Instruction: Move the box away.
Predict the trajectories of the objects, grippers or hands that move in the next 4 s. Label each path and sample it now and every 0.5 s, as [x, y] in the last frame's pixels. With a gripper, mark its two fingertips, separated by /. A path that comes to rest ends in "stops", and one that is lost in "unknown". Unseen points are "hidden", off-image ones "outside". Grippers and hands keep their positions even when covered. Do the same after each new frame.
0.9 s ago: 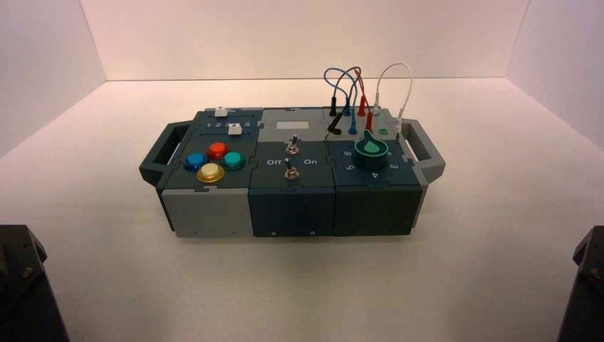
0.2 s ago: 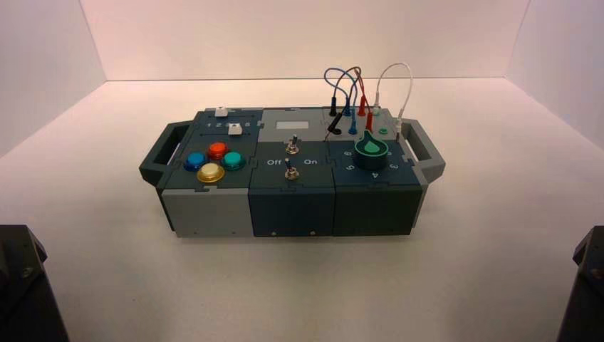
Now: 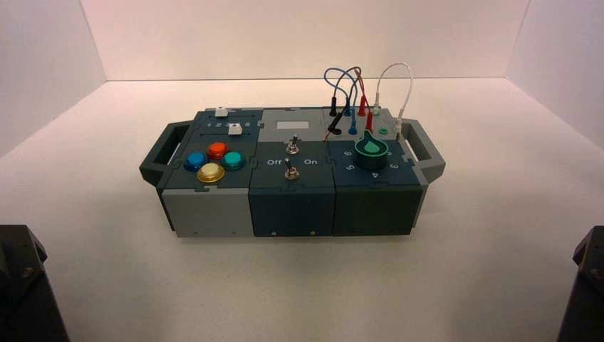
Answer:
control box with buttons and wires: [293, 168] [293, 168] [293, 168] [293, 168] [293, 168] [293, 165] [293, 151] [296, 137] [296, 130]
robot's left gripper: outside [195, 43]/[195, 43] [197, 137]/[197, 137] [184, 184]/[184, 184] [210, 212]/[210, 212] [224, 198]/[224, 198] [214, 186]/[214, 186] [230, 172]/[230, 172] [228, 155]/[228, 155]
robot's right gripper: outside [325, 54]/[326, 54] [323, 150]/[324, 150] [348, 197]/[348, 197] [349, 214]/[349, 214] [364, 206]/[364, 206] [354, 198]/[354, 198] [370, 170]/[370, 170] [363, 161]/[363, 161]

